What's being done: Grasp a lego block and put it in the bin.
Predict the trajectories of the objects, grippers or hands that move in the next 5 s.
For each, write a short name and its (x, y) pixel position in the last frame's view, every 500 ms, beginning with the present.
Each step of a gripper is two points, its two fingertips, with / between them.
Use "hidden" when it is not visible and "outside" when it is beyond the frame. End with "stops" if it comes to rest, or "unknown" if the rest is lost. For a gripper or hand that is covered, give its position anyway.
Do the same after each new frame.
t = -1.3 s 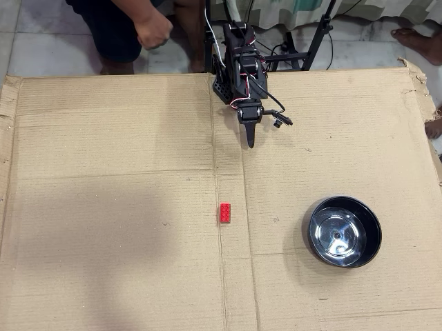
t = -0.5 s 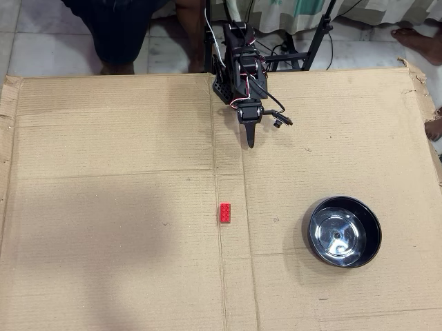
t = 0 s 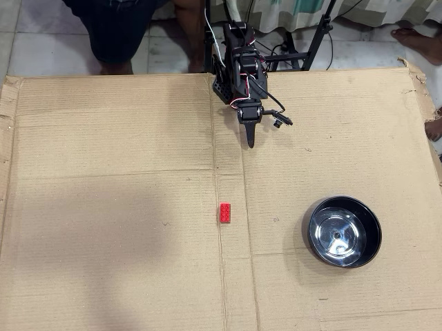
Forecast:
gripper: (250, 149)/(250, 149) (249, 149)/(249, 149) (251, 146)/(251, 146) (267, 148)/(267, 148) (270, 163)/(270, 163) (255, 194)/(240, 184) (231, 222)/(217, 206) (224, 221)/(205, 207) (228, 213)/(205, 203) (231, 207)/(207, 202) (236, 217)/(212, 213)

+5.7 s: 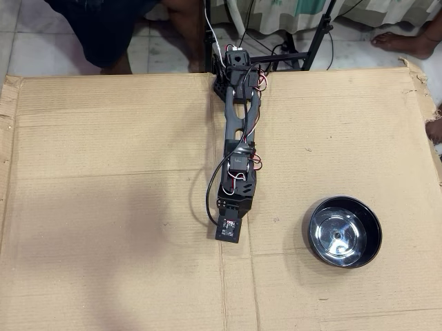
red lego block: hidden hidden (315, 220) (340, 220) (358, 222) (350, 227) (343, 232) stops
gripper: (235, 223)/(228, 221) (261, 220)/(253, 219) (321, 224)/(313, 226) (358, 223)/(350, 226) (369, 224)/(359, 228) (365, 226)/(334, 238) (303, 215)/(271, 218) (259, 182)/(228, 182) (263, 164)/(234, 167) (260, 156)/(243, 157) (256, 150)/(256, 150)

